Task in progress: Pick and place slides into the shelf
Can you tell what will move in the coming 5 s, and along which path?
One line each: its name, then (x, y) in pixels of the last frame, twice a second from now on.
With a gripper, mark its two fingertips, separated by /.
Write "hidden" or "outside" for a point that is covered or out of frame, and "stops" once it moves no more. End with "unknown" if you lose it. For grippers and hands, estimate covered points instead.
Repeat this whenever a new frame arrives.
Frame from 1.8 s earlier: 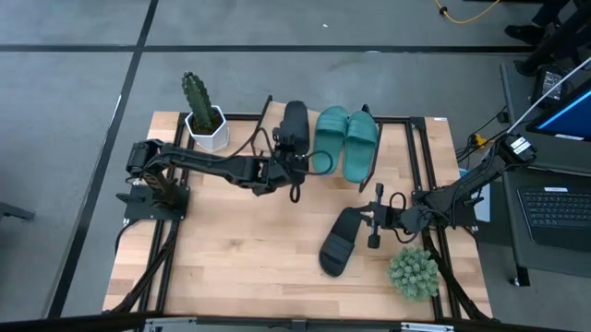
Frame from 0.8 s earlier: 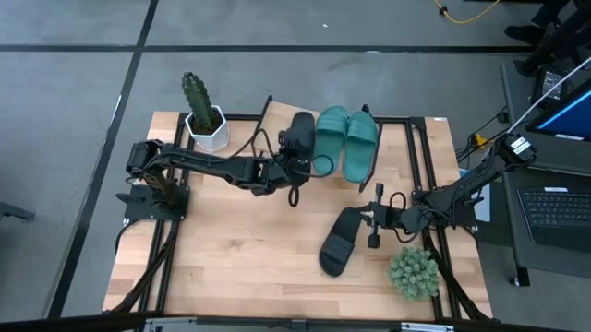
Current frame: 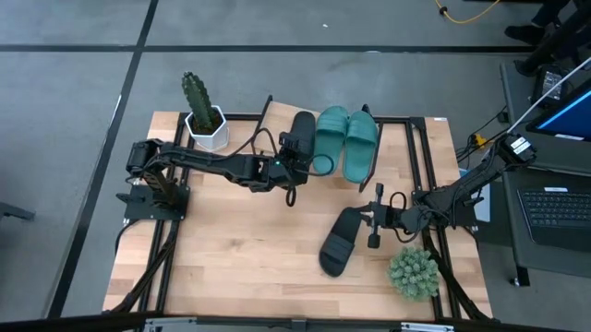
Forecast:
robot's left gripper: (299, 151)/(299, 151) (299, 149)/(299, 151) (301, 151)/(300, 156) (303, 149)/(302, 156) (302, 151)/(302, 158) (270, 149)/(273, 158) (270, 170)/(272, 178) (272, 197)/(272, 206) (257, 203)/(257, 212) (250, 207)/(249, 216) (248, 207)/(247, 216)
robot's right gripper: (347, 211)/(347, 210) (347, 211)/(347, 210) (347, 211)/(347, 210) (347, 211)/(347, 210) (347, 211)/(347, 210) (347, 211)/(347, 210) (347, 210)/(347, 210) (344, 217)/(344, 216) (339, 247)/(339, 247) (344, 250)/(344, 250) (344, 260)/(344, 260)

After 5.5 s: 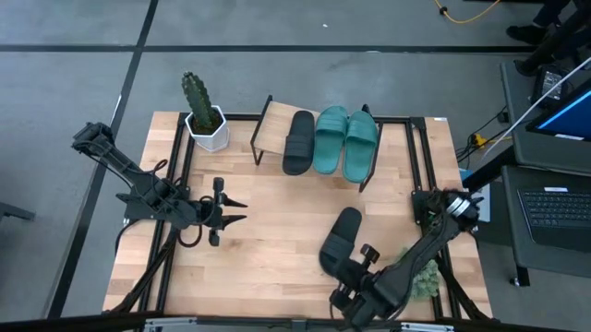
robot's right gripper: (341, 268)/(341, 268) (346, 271)/(346, 271) (350, 249)/(351, 249) (348, 215)/(348, 215) (361, 218)/(361, 218) (357, 229)/(358, 227) (354, 241)/(357, 233) (348, 249)/(351, 240) (347, 252)/(349, 245) (343, 250)/(343, 250) (332, 250)/(332, 250)

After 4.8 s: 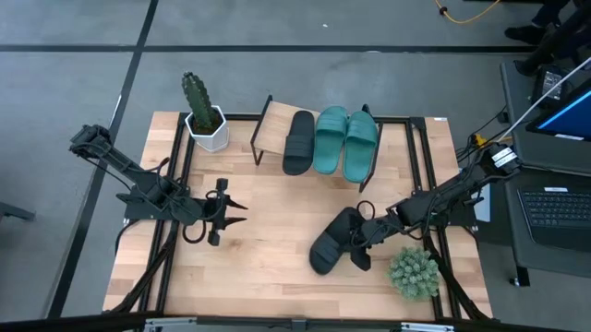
black slide sandal: (335, 241) (326, 229) (318, 220) (315, 219) (309, 216) (308, 210) stops
robot's left gripper: (248, 209)/(247, 218) (249, 210)/(248, 218) (258, 206)/(257, 214) (270, 204)/(270, 211) (273, 222)/(273, 227) (278, 218)/(277, 223) (290, 215)/(289, 220) (292, 218)/(291, 222) (294, 217)/(293, 219) (294, 216)/(294, 216) (292, 212)/(292, 212)
robot's right gripper: (338, 250)/(338, 250) (328, 243)/(328, 243) (319, 229)/(319, 229) (316, 230)/(316, 229) (310, 226)/(310, 226) (308, 219)/(308, 218) stops

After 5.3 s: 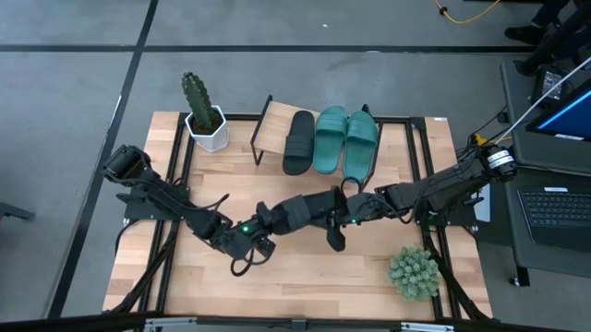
black slide sandal: (303, 211) (288, 197) (276, 188) (272, 158) (270, 136) (269, 132) (268, 128) (272, 136) stops
robot's left gripper: (289, 212)/(289, 212) (275, 201)/(275, 201) (258, 195)/(258, 195) (261, 166)/(261, 166) (259, 136)/(259, 136) (260, 129)/(260, 129) (264, 135)/(264, 135) (270, 143)/(270, 143) (272, 146)/(272, 147) (274, 147)/(275, 151) (273, 151)/(274, 156)

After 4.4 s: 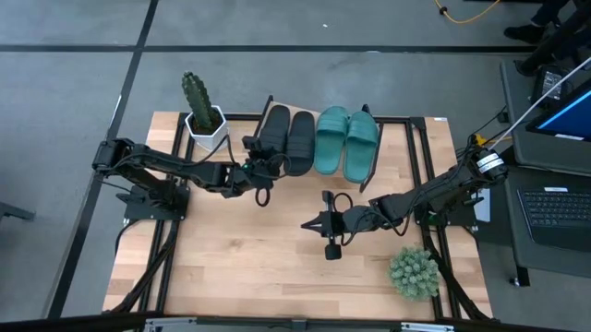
robot's left gripper: (274, 147)/(275, 151) (273, 149)/(274, 153) (271, 165)/(271, 168) (247, 170)/(247, 170) (237, 176)/(237, 176) (225, 176)/(225, 176) (233, 183)/(233, 183) (234, 186)/(234, 186) (233, 176)/(233, 176) stops
robot's right gripper: (302, 226)/(302, 226) (302, 226)/(302, 226) (301, 226)/(301, 226) (298, 216)/(298, 216) (301, 207)/(301, 207) (318, 199)/(318, 199) (323, 200)/(323, 200) (352, 191)/(352, 191) (362, 197)/(362, 197) stops

